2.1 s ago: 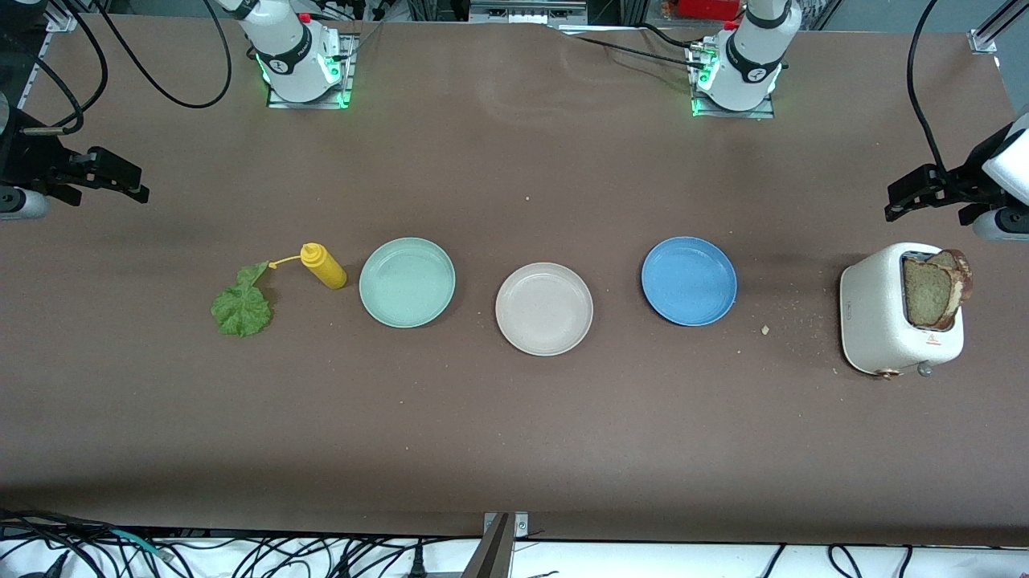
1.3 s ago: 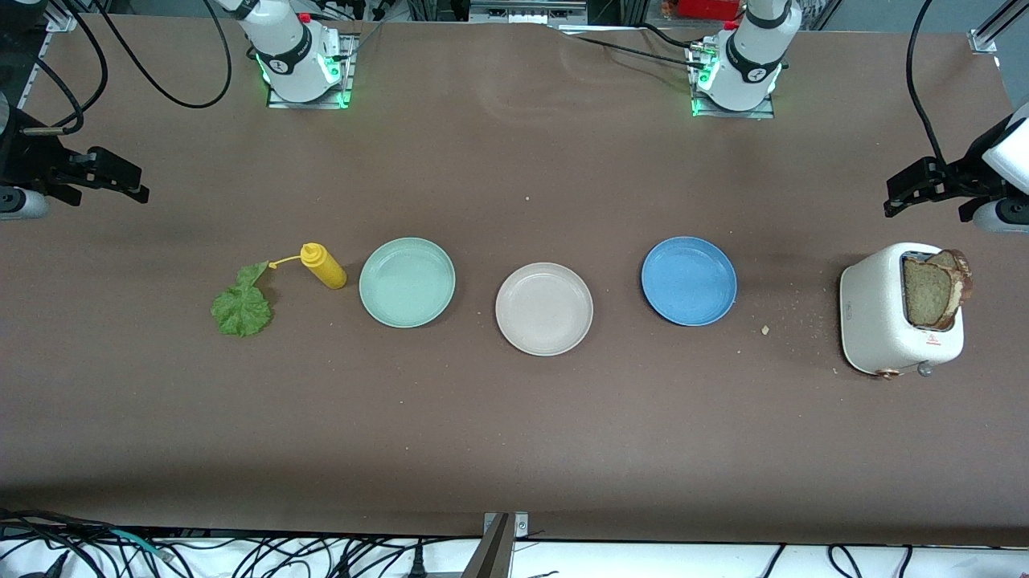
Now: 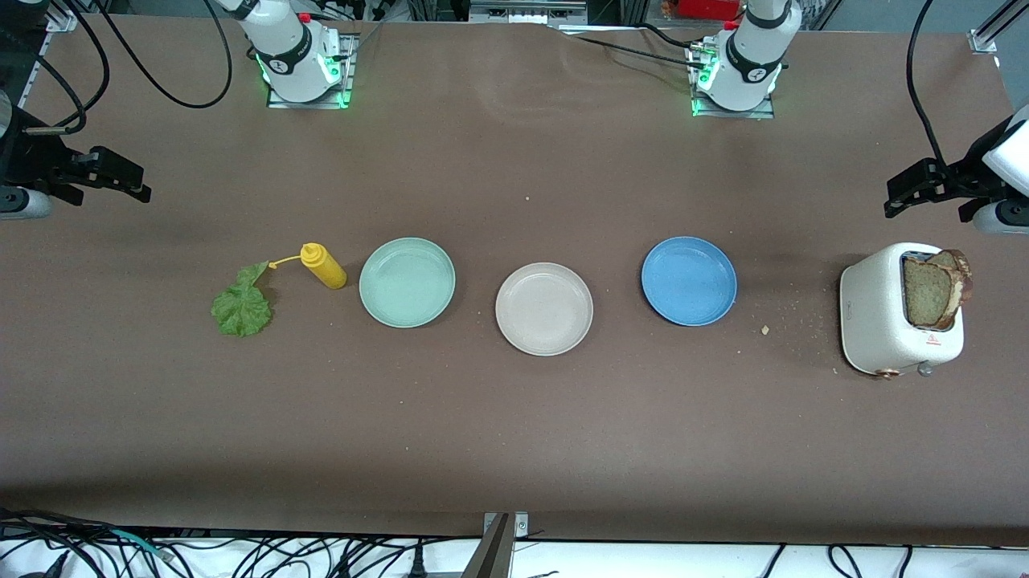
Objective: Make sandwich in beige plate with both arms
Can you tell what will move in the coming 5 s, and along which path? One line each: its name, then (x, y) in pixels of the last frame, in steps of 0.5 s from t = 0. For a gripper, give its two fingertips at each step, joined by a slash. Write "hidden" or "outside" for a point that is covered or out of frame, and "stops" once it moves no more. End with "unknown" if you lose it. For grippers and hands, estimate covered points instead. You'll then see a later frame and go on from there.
bread slice: (921, 292) (921, 292) (921, 292) (921, 292) (921, 292) (921, 292) (921, 292) (920, 291) (932, 293) (929, 287) (831, 284)
robot's left gripper: (889, 210)/(959, 214) (894, 213)/(963, 215) (911, 230)/(978, 232) (935, 246)/(998, 252) (923, 270)/(978, 280) (915, 273)/(966, 284) (914, 277)/(946, 284) (931, 278)/(938, 280) (958, 279)/(966, 281) (957, 271)/(961, 272) (863, 270)/(866, 272)

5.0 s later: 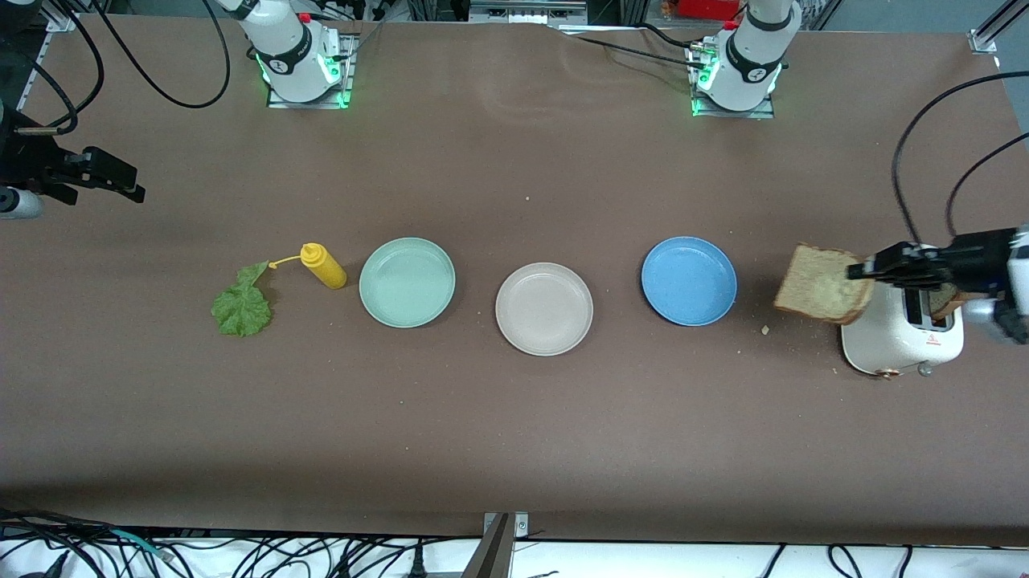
bread slice: (823, 284) (741, 290) (658, 296) (597, 305) (557, 311) (543, 305) (546, 306) stops
robot's left gripper: (852, 271)/(854, 273) (728, 274)/(730, 275) (674, 284)/(675, 285) (603, 305)/(604, 306) (569, 309)/(571, 310) (557, 303)/(559, 304) (557, 301)/(567, 304) (568, 304)/(589, 312) (589, 314)/(610, 321) (635, 333)/(658, 341) (752, 342)/(784, 350)

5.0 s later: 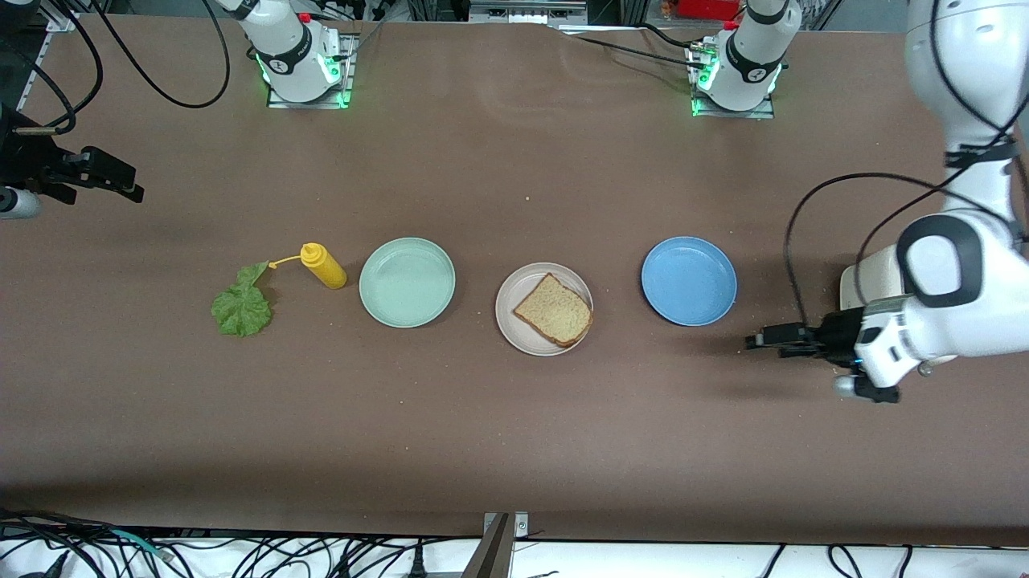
robot's left gripper: (744, 343)/(775, 351) (831, 328)/(872, 336) (864, 310)/(913, 319) (856, 281)/(912, 291) (873, 246)/(934, 255) (882, 228)/(946, 235) (870, 220)/(933, 228) (851, 221)/(911, 229) (854, 226)/(921, 231) (853, 227)/(920, 231) (872, 223)/(940, 226)
robot's right gripper: (75, 198)/(137, 197) (77, 198)/(139, 196) (90, 193)/(150, 191) (93, 198)/(153, 192) (91, 231)/(147, 208) (118, 262)/(155, 225) (173, 297)/(193, 252) (225, 312)/(236, 267) (243, 302)/(248, 256) (259, 303)/(262, 257) (270, 295)/(271, 251)

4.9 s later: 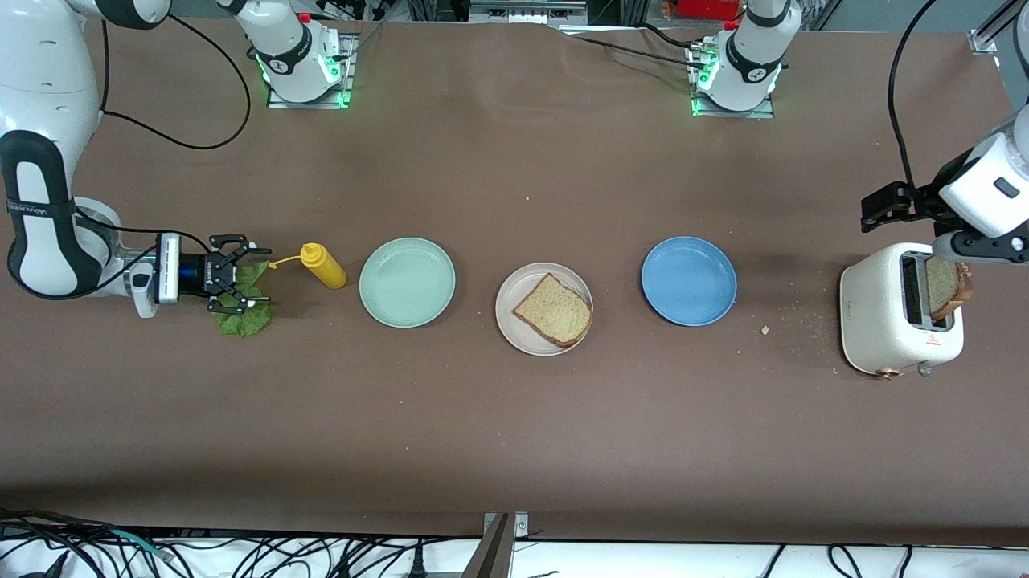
yellow mustard bottle: (325, 267) (325, 267) (325, 267) (325, 267) (325, 267) (321, 270) (310, 280) (323, 293) (377, 303) (423, 298) (448, 274)
robot's right gripper: (270, 297)/(271, 253) (275, 293)/(276, 250) (296, 294)/(296, 252) (319, 289)/(316, 247) (334, 284)/(330, 246) (335, 273)/(334, 263) (320, 277)/(320, 273) (335, 291)/(335, 288) (381, 302)/(381, 300) (418, 292)/(419, 289) (441, 271)/(442, 268)

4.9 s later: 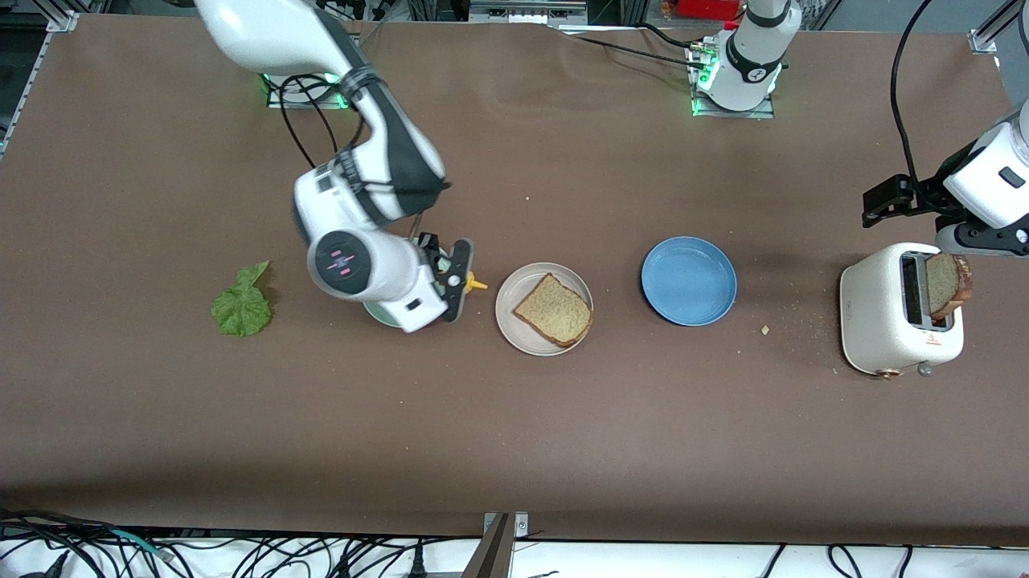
yellow mustard bottle: (450, 279) (440, 257) (437, 258) (438, 264) (425, 282) (383, 296) (350, 296) (335, 294) (330, 286) (328, 276) (329, 274)
robot's right gripper: (435, 276)/(435, 273) (451, 263)/(452, 261) (450, 264)/(450, 262) (440, 271)/(441, 269) (414, 276)/(415, 273) (378, 292)/(378, 290) (355, 293)/(355, 290) (347, 294)/(346, 291) (333, 279)/(332, 277) (339, 270)/(338, 268) (340, 275)/(336, 261)

